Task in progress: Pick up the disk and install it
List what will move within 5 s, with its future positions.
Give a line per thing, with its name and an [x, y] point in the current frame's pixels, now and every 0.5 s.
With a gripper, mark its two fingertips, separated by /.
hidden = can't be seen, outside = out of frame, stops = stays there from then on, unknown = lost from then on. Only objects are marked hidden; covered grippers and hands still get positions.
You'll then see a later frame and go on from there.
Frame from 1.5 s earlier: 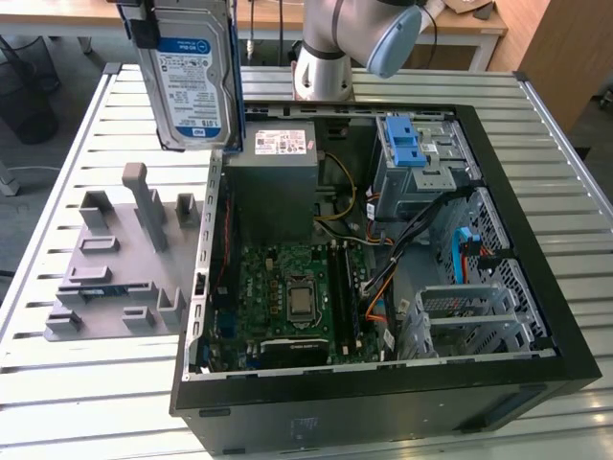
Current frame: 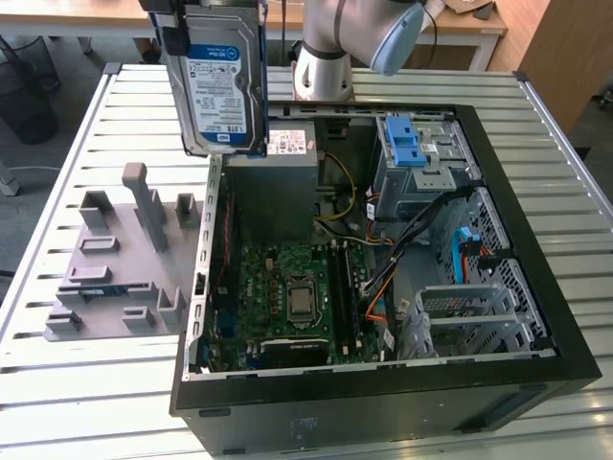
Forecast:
hard drive in blue caddy: [216, 80] [221, 85] [226, 90] [230, 94] [235, 99] [249, 100] [263, 101] [277, 102] [290, 103] [304, 103] [316, 104]
black Robotiq gripper: [178, 55]/[182, 40] [183, 60]/[186, 45] [187, 65]/[191, 50] [192, 70]/[195, 55] [196, 76]/[199, 60] [212, 77]/[214, 62] [228, 78]/[230, 63] [243, 79]/[245, 64] [259, 80]/[260, 64] [274, 81]/[274, 65] [288, 82]/[288, 65]

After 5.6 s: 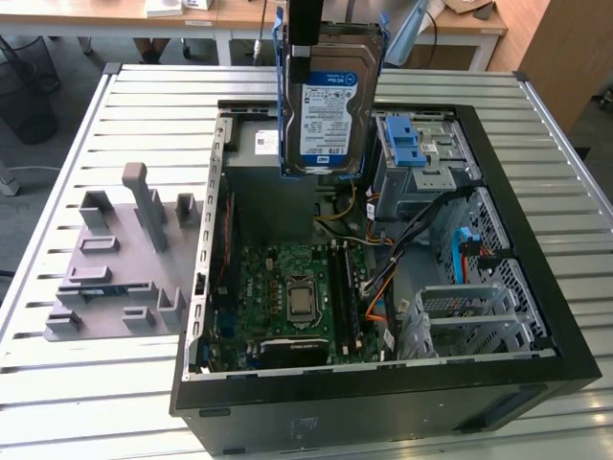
hard drive in blue caddy: [328, 104] [338, 105] [347, 107] [354, 109] [355, 111] [355, 113] [356, 115] stops
black Robotiq gripper: [300, 82]/[299, 66] [312, 83]/[311, 67] [322, 85]/[320, 69] [329, 87]/[328, 71] [330, 89]/[328, 73] [330, 91]/[328, 75] [330, 93]/[328, 77] [330, 94]/[329, 78] stops

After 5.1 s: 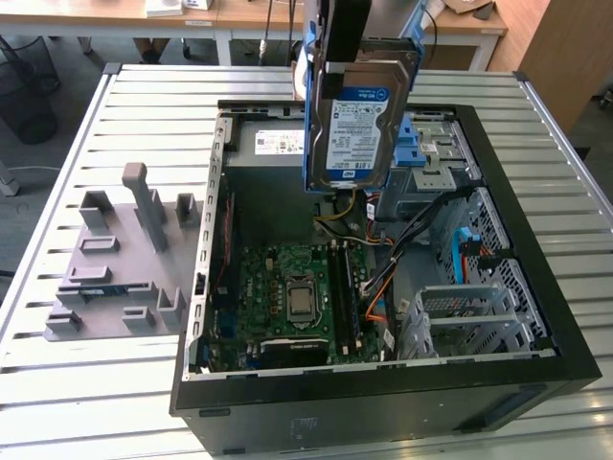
hard drive in blue caddy: [357, 120] [358, 123] [358, 126] [360, 129] [361, 135] [363, 144] [365, 155] [366, 162] stops
black Robotiq gripper: [331, 99]/[329, 81] [332, 102]/[330, 85] [332, 105]/[331, 88] [333, 109]/[331, 92] [334, 115]/[332, 98] [335, 125]/[333, 107] [337, 136]/[335, 118] [338, 144]/[336, 125] stops

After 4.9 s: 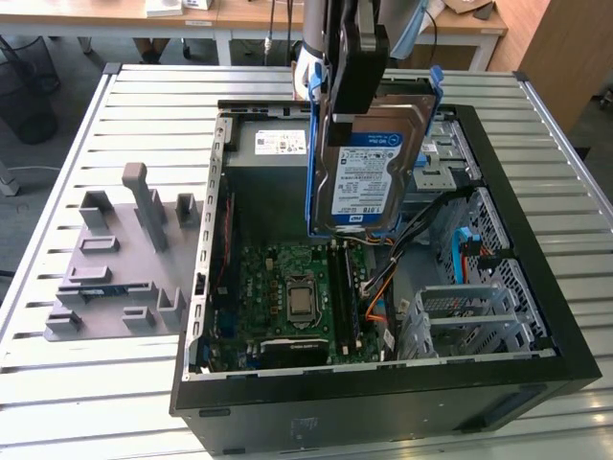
hard drive in blue caddy: [366, 164] [369, 172] [372, 180] [376, 187] [386, 190] [396, 194] [398, 204] [401, 215] [410, 221] [421, 223] [432, 226]
black Robotiq gripper: [338, 146]/[336, 126] [341, 154]/[339, 135] [344, 163]/[341, 143] [348, 170]/[345, 150] [357, 174]/[354, 154] [367, 178]/[363, 157] [369, 190]/[365, 169] [372, 203]/[368, 181] [381, 210]/[377, 187] [394, 214]/[389, 191] [407, 218]/[401, 195]

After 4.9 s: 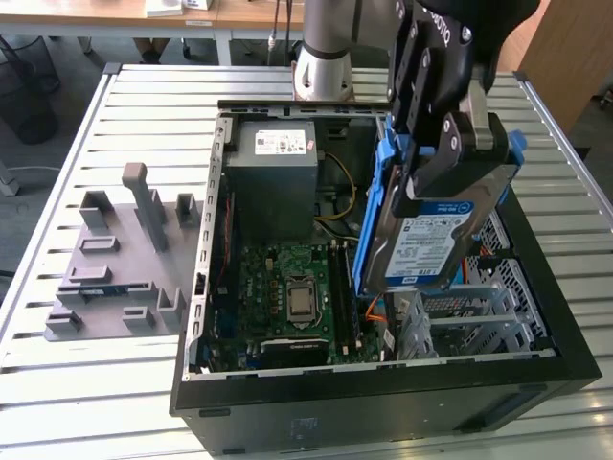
hard drive in blue caddy: [430, 225] [441, 231] [451, 235] [460, 237] [466, 239] [468, 239] [473, 240] [480, 241] [485, 243] [489, 243] [493, 244]
black Robotiq gripper: [404, 217]/[398, 194] [416, 223]/[410, 199] [427, 227]/[420, 203] [437, 230]/[430, 206] [444, 232]/[437, 208] [446, 232]/[439, 208] [452, 233]/[445, 210] [460, 235]/[452, 211] [466, 236]/[458, 212] [471, 236]/[462, 212] [475, 237]/[466, 213]

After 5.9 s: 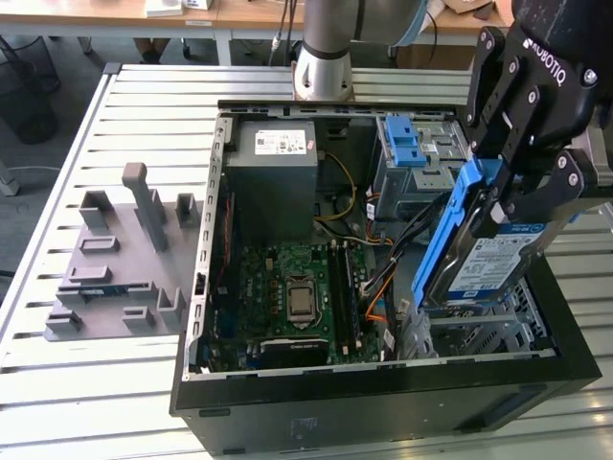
hard drive in blue caddy: [499, 244] [503, 246] [507, 248] [510, 250] [510, 252] [510, 254] [510, 255] stops
black Robotiq gripper: [483, 238]/[473, 214] [488, 240]/[478, 216] [492, 241]/[482, 217] [495, 243]/[485, 219] [496, 246]/[486, 222] [497, 248]/[486, 224] [497, 250]/[486, 226] stops

